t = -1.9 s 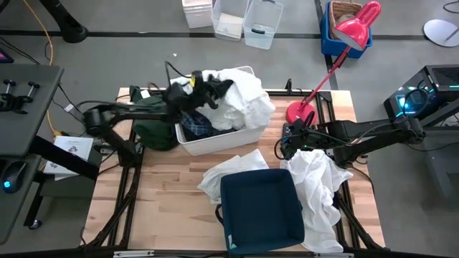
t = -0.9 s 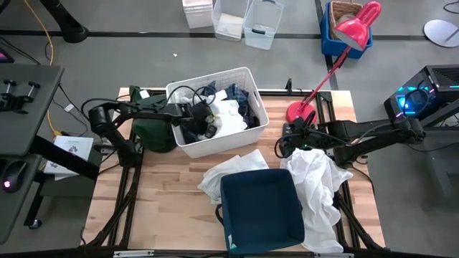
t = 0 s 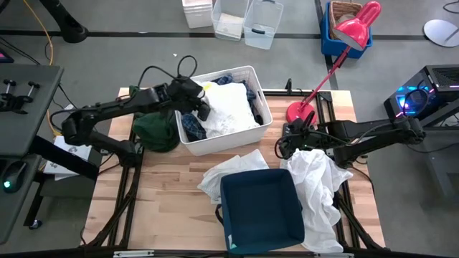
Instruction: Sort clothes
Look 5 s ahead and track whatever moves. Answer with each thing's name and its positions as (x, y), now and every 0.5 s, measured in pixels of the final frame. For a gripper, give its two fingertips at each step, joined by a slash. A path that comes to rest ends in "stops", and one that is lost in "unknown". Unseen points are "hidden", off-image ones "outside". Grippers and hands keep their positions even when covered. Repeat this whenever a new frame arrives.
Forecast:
large white lace garment: (225, 110) (227, 110) (229, 110) (227, 163) (254, 180) (278, 176) (297, 197) (266, 239) (288, 222) (304, 201) (289, 225)
robot's left gripper: (205, 102)/(212, 107) (214, 104)/(219, 110) (231, 87)/(232, 87) (196, 128)/(196, 128) (257, 141)/(257, 141) (271, 157)/(271, 157) (294, 182)/(294, 182) (271, 239)/(271, 239) (291, 202)/(291, 202) (308, 198)/(308, 198) (310, 208)/(310, 208)
robot's right gripper: (279, 144)/(286, 138) (279, 144)/(286, 139) (278, 138)/(284, 133) (287, 121)/(294, 118) (289, 122)/(296, 118) (291, 123)/(298, 118) (290, 126)/(295, 121) (298, 126)/(302, 125) (298, 127)/(302, 124) (307, 127)/(311, 123) (315, 124)/(318, 120)

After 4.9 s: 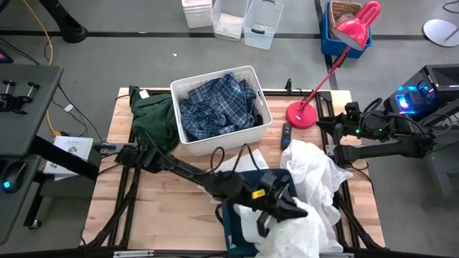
large white lace garment: (288, 231) (294, 201) (277, 205) (266, 207) stops
small white garment: (231, 174) (231, 174) (231, 174) (231, 174) (231, 174) (231, 174) (231, 174) (231, 174) (232, 174) (218, 161) (251, 172)
robot's left gripper: (308, 214)/(308, 214) (295, 188)/(295, 188) (251, 190)/(251, 190) (249, 200)/(249, 202) (241, 201)/(244, 213) (206, 181)/(207, 195) (194, 172)/(196, 184) (203, 176)/(205, 186) (209, 187)/(210, 191) (208, 149)/(208, 149) (257, 164)/(257, 164)
robot's right gripper: (315, 123)/(319, 120) (315, 124)/(318, 120) (315, 122)/(319, 118) (311, 125)/(314, 120) (304, 131)/(307, 125) (298, 129)/(301, 125) (285, 131)/(289, 129) (280, 133)/(286, 131) stops

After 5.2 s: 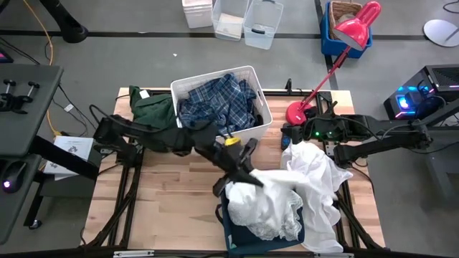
large white lace garment: (264, 206) (263, 207) (262, 208) (262, 208) (262, 208) (262, 208) (260, 209) (257, 210) stops
small white garment: (278, 184) (271, 196) (266, 206) (265, 206) (263, 206) (263, 206) (261, 207) (257, 208) stops
robot's left gripper: (263, 183)/(263, 183) (261, 200)/(261, 200) (254, 224)/(255, 226) (260, 219)/(261, 231) (237, 210)/(238, 223) (226, 206)/(228, 218) (212, 162)/(215, 171) (218, 150)/(219, 159) (222, 157)/(219, 165) (225, 138)/(222, 145) (225, 131)/(223, 138)
robot's right gripper: (281, 129)/(286, 127) (280, 133)/(286, 129) (281, 147)/(285, 141) (283, 157)/(286, 150) (280, 170)/(283, 162) (296, 180)/(302, 175) (307, 177)/(317, 176) (300, 185)/(310, 184) (296, 192)/(306, 190) (309, 183)/(319, 181) (307, 187)/(316, 184)

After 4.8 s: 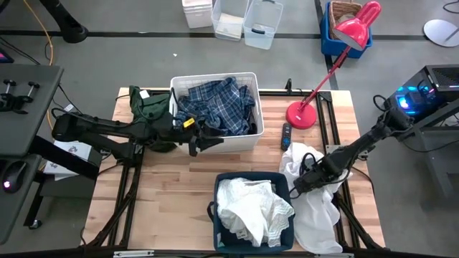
white shirt: (315, 195) (315, 195) (293, 159) (264, 146) (247, 190) (251, 202) stops
robot's left gripper: (225, 134)/(223, 141) (221, 117)/(217, 124) (218, 107)/(214, 114) (218, 106)/(215, 113) (219, 109)/(214, 116) (220, 112)/(214, 118) (219, 125)/(211, 129) (219, 123)/(211, 128) (200, 107)/(188, 115) (206, 146)/(196, 152) (207, 161)/(208, 162)
robot's right gripper: (306, 188)/(315, 186) (311, 183)/(312, 183) (311, 163)/(311, 163) (284, 154)/(284, 153) (264, 182)/(264, 182) (258, 225)/(258, 225) (262, 237)/(262, 235) (269, 235)/(273, 223) (255, 186)/(263, 179) (255, 156)/(265, 150) (278, 167)/(283, 165)

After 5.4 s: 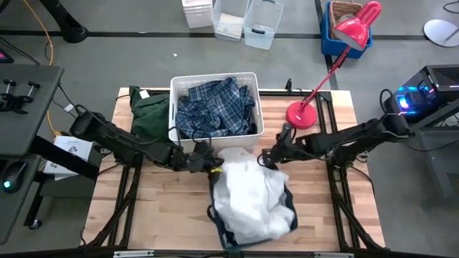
white shirt: (251, 196) (250, 198) (250, 198) (251, 202) (253, 208) (255, 215) (267, 210) (279, 205) (282, 204) stops
white laundry basket: (216, 113) (217, 112) (217, 112) (217, 112) (217, 112) (217, 112) (217, 112) (217, 112) (217, 112) (223, 114) (232, 118)
dark blue fabric bin: (253, 208) (253, 209) (253, 209) (253, 210) (254, 211) (254, 211) (268, 206) (281, 201) stops
robot's left gripper: (224, 163)/(224, 163) (225, 156)/(225, 156) (229, 161)/(229, 161) (237, 174)/(237, 174) (230, 206)/(230, 206) (221, 203)/(221, 203) (200, 151)/(200, 151) (192, 135)/(192, 137) (192, 132)/(192, 136) (193, 125)/(193, 133) (192, 122)/(193, 131)
robot's right gripper: (268, 156)/(268, 156) (268, 156)/(268, 156) (246, 158)/(246, 158) (233, 169)/(233, 169) (242, 212)/(242, 212) (252, 226)/(252, 226) (272, 210)/(272, 210) (274, 202)/(274, 202) (250, 128)/(250, 128) (228, 118)/(228, 118) (265, 132)/(265, 132)

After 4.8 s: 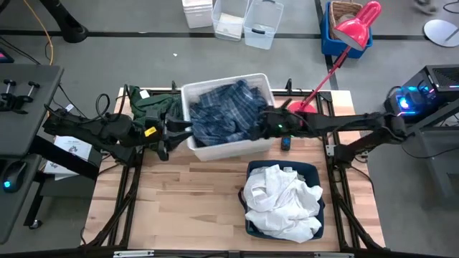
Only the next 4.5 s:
dark green garment: (159, 121) (160, 121) (161, 121) (162, 121) (163, 123) (172, 107) (190, 62) (237, 106) (240, 107) (232, 127)
white laundry basket: (229, 117) (236, 119) (243, 122) stops
robot's left gripper: (193, 125)/(193, 133) (186, 108)/(191, 114) (165, 106)/(172, 109) (157, 116)/(164, 118) (159, 126)/(163, 128) (165, 110)/(166, 110) (167, 36)/(167, 36) (224, 91)/(224, 91) (232, 102)/(232, 102) (224, 141)/(226, 144)
robot's right gripper: (246, 131)/(246, 131) (277, 119)/(277, 119) (272, 124)/(272, 124) (270, 131)/(270, 131) (270, 131)/(270, 131) (270, 130)/(270, 130) (271, 127)/(271, 127) (271, 125)/(271, 125) stops

